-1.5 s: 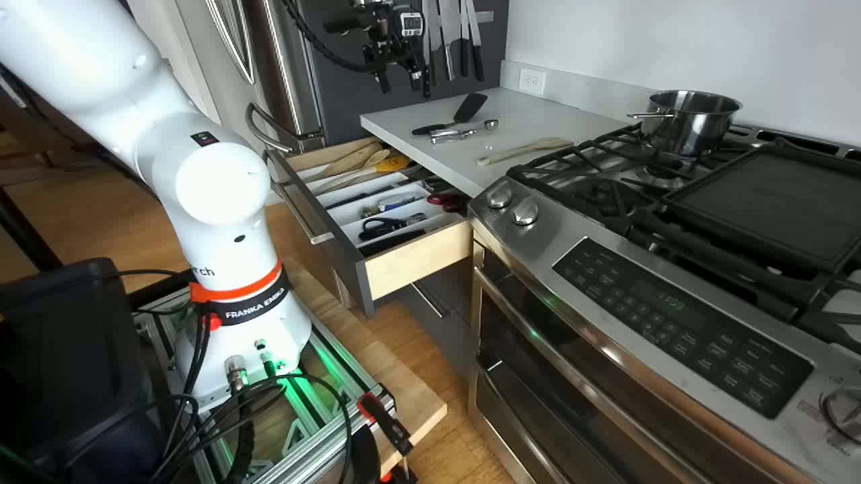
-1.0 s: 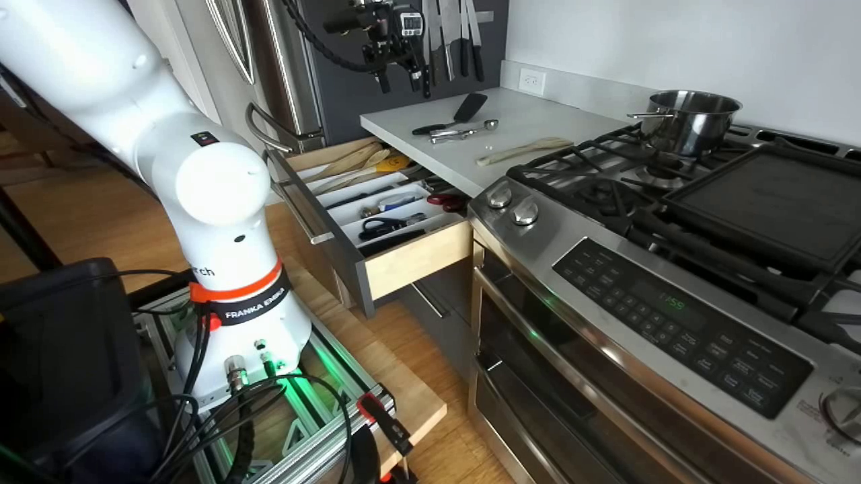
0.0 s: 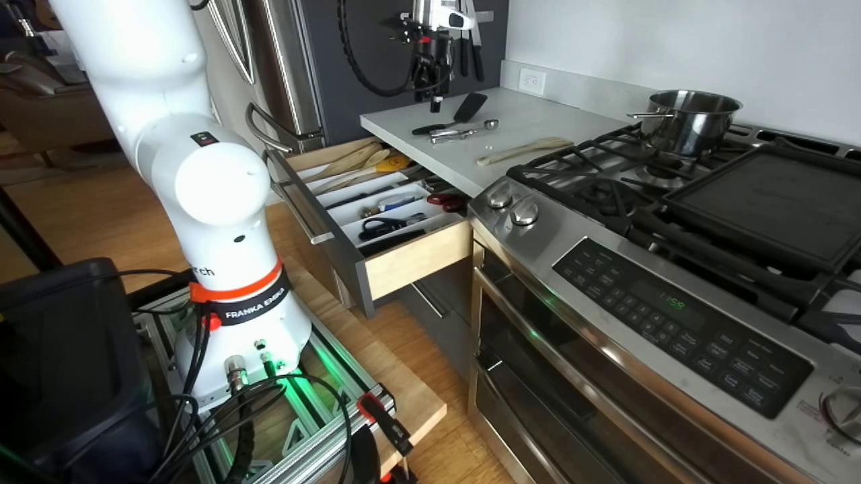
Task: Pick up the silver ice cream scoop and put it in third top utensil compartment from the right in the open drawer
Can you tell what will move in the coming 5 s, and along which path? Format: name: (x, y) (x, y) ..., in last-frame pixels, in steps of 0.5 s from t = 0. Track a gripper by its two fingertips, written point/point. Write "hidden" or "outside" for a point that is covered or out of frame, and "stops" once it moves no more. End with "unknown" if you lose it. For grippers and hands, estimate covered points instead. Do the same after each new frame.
gripper: (436, 113)/(420, 104) (430, 123)/(426, 110) (430, 124)/(427, 111) (437, 127)/(434, 116) (441, 131)/(439, 123) (441, 134)/(440, 129) (439, 138)/(438, 136) stops

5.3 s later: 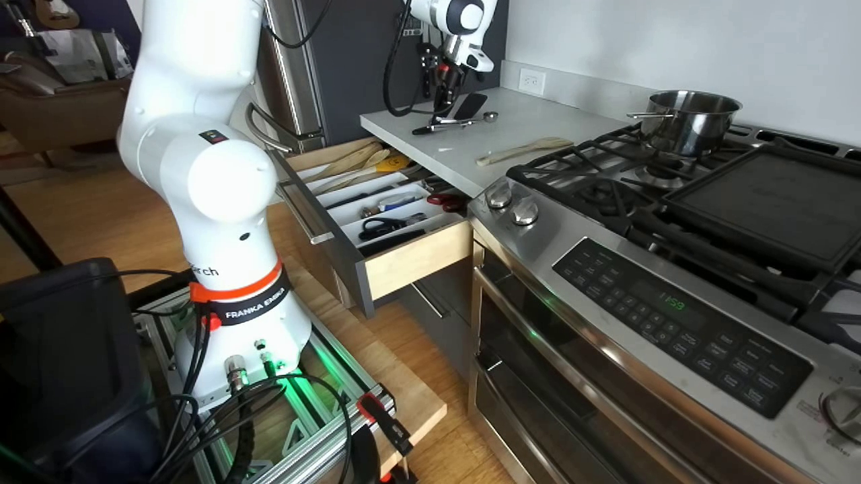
silver ice cream scoop: (461, 121) (440, 115) (397, 110) (366, 119) (364, 128) (371, 142) (379, 158) (387, 174) (395, 178) (403, 181) (412, 184)
gripper: (436, 129)/(435, 127) (415, 121)/(415, 120) (368, 109)/(367, 108) (334, 112)/(333, 112) (333, 119)/(333, 118) (332, 134)/(332, 133) (344, 157)/(343, 156) (361, 171)/(360, 170) (375, 179)/(373, 177) (383, 186)/(382, 185) (396, 188)/(394, 186)

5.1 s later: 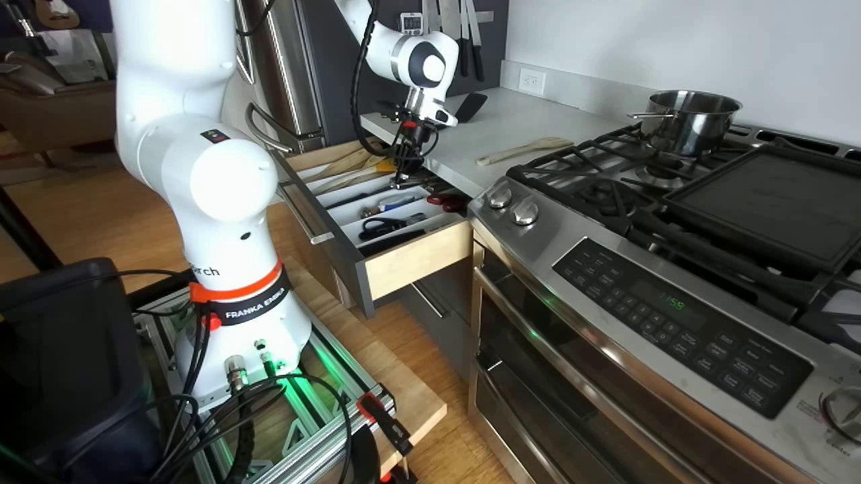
gripper: (400, 187)/(399, 186) (407, 191)/(405, 189) (413, 190)/(411, 188) (411, 193)/(410, 191) (414, 195)/(408, 190) (415, 183)/(409, 178) (416, 174)/(414, 173) (415, 175)/(415, 175) (398, 180)/(398, 180) (407, 189)/(406, 189) (414, 187)/(414, 187)

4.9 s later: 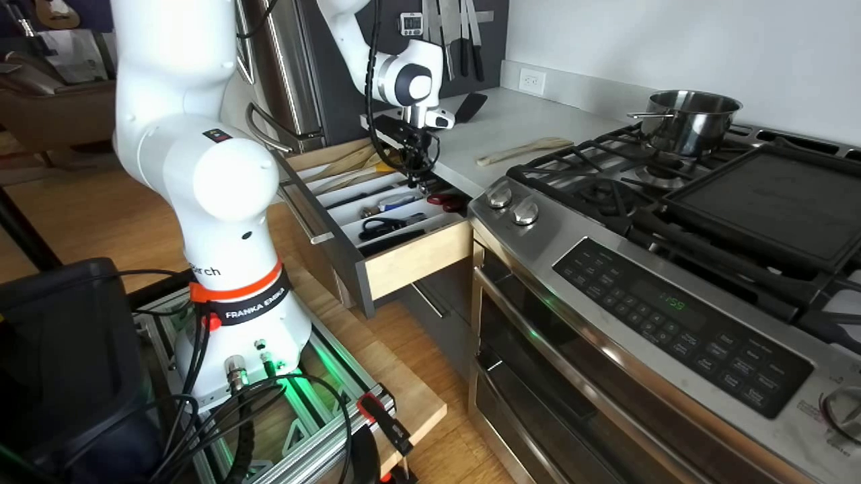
gripper: (413, 188)/(413, 188) (417, 185)/(417, 184) (423, 185)/(423, 185) (427, 189)/(426, 188) (431, 192)/(431, 192) (431, 192)/(431, 192) (430, 188)/(430, 188) (431, 190)/(430, 189) (433, 192)/(433, 192) (437, 196)/(437, 196) (427, 195)/(427, 195)

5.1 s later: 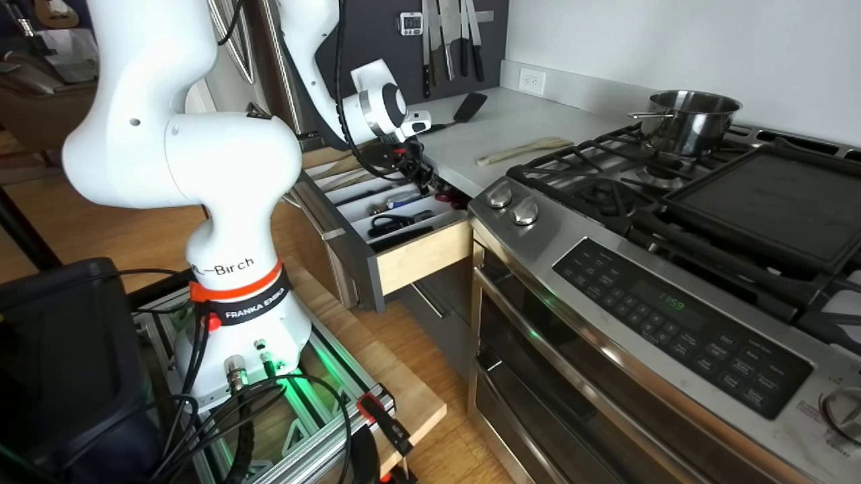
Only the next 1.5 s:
gripper: (425, 193)/(425, 193) (411, 174)/(411, 174) (394, 143)/(389, 141) (390, 84)/(369, 77)

